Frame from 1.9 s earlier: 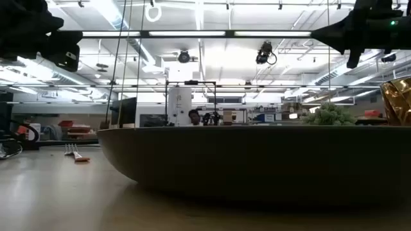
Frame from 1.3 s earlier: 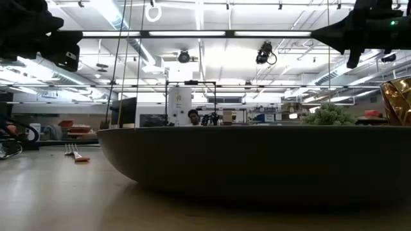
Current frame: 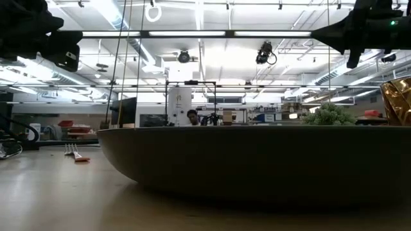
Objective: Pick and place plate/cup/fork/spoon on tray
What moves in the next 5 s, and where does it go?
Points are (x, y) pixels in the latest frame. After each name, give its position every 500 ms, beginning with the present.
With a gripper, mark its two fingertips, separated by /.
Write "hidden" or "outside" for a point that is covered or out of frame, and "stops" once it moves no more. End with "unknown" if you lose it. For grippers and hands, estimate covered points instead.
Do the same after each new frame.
robot's left gripper: (79, 38)/(63, 26) (81, 24)/(64, 12) outside outside outside (83, 8)/outside stops
robot's right gripper: (311, 34)/(311, 35) (316, 23)/(316, 24) (317, 10)/(317, 11) (296, 39)/(296, 39) (322, 70)/(322, 70) (334, 68)/(334, 68) (339, 67)/(338, 68) (391, 71)/(383, 74) (393, 69)/(381, 73) (400, 81)/(384, 85) (407, 104)/(393, 106)

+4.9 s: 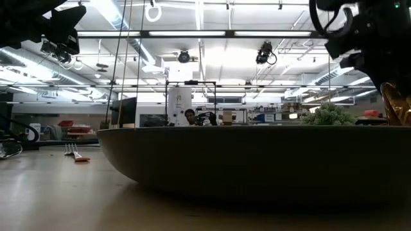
gold textured cup: (406, 123) (403, 121) (372, 101) (341, 81) (298, 86) (278, 112) (279, 127) stops
robot's right gripper: (408, 101)/(392, 102) (396, 106)/(393, 107) (394, 100)/(393, 100) (349, 67)/(348, 67) (286, 75)/(286, 75) (279, 104)/(279, 104) (282, 118)/(282, 119) (281, 118)/(282, 119) (282, 116)/(284, 117) (281, 102)/(284, 104) (264, 74)/(268, 79)

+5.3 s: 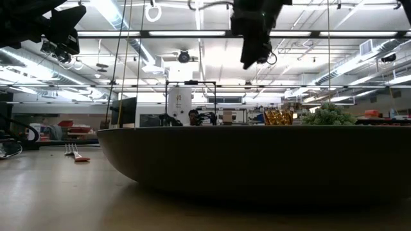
dark round plate: (270, 164) (270, 164) (270, 164) (270, 164) (270, 164) (270, 164) (284, 151) (287, 148) (246, 134) (215, 115) (216, 125)
robot's left gripper: (84, 10)/outside (84, 10)/outside (84, 8)/outside (85, 11)/outside (93, 20)/(83, 6) (94, 26)/(83, 13) stops
robot's right gripper: (242, 61)/(244, 68) (239, 74)/(240, 81) (248, 99)/(248, 105) (272, 120)/(274, 124) (300, 125)/(310, 131) (328, 144)/(338, 147) (342, 154)/(347, 156) (338, 150)/(338, 150) (284, 116)/(284, 116) (244, 98)/(244, 98) (250, 114)/(250, 114)

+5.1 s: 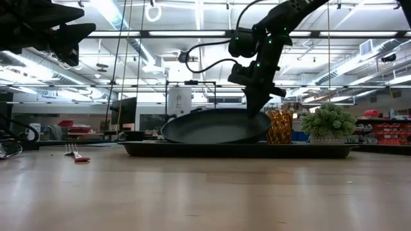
dark round plate: (216, 126) (220, 128) (232, 134) (236, 137) (254, 141) (273, 141) stops
robot's left gripper: (94, 27)/(84, 15) (94, 27)/(84, 15) (94, 27)/(84, 15) (94, 28)/(84, 15) (95, 28)/(85, 16) (96, 30)/(87, 17) (97, 71)/(92, 58) (88, 110)/(94, 102) (58, 129)/(68, 126) (63, 135)/(77, 132) (63, 153)/(79, 152)
robot's right gripper: (249, 117)/(250, 117) (253, 120)/(253, 120) (266, 122)/(270, 122) (256, 125)/(258, 124) (300, 143)/(301, 142) (324, 130)/(324, 129) (260, 104)/(260, 104) (227, 71)/(231, 68) (217, 71)/(219, 69) (206, 61)/(208, 60) (204, 61)/(205, 60)

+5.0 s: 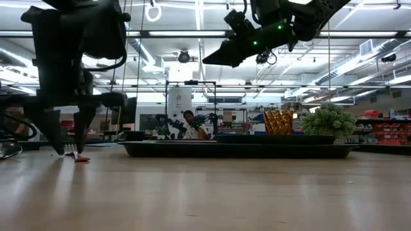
red-handled fork: (76, 155) (76, 155) (71, 155) (65, 149) (95, 120) (154, 119) (180, 128) (195, 137) hidden hidden hidden
robot's left gripper: (63, 153)/(79, 152) (62, 157)/(79, 155) (64, 158)/(70, 158) (68, 154)/(69, 153) (107, 109)/(107, 109) (163, 110)/(163, 110) (197, 129)/(198, 129) (198, 135)/(198, 135) (192, 142)/(193, 142) (188, 136)/(195, 134) (138, 103)/(146, 100)
robot's right gripper: (204, 61)/(205, 60) (203, 59)/(204, 58) (203, 59)/(204, 59) (203, 60)/(204, 59) (204, 63)/(205, 63) (206, 68)/(207, 68) (222, 71)/(224, 71) (240, 60)/(241, 59) stops

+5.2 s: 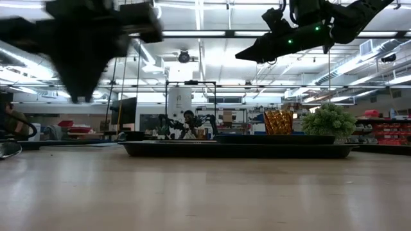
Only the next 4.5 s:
wooden-handled metal spoon: (6, 151) (6, 151) (6, 151) (21, 154) (36, 140) (94, 124) (144, 126) (168, 138) hidden hidden
robot's left gripper: (76, 102)/(84, 101) outside outside outside (5, 146)/(16, 146) (87, 127)/(94, 126) (152, 123)/(157, 122) (165, 142)/(170, 141) (164, 148)/(170, 146) (165, 138)/(175, 135)

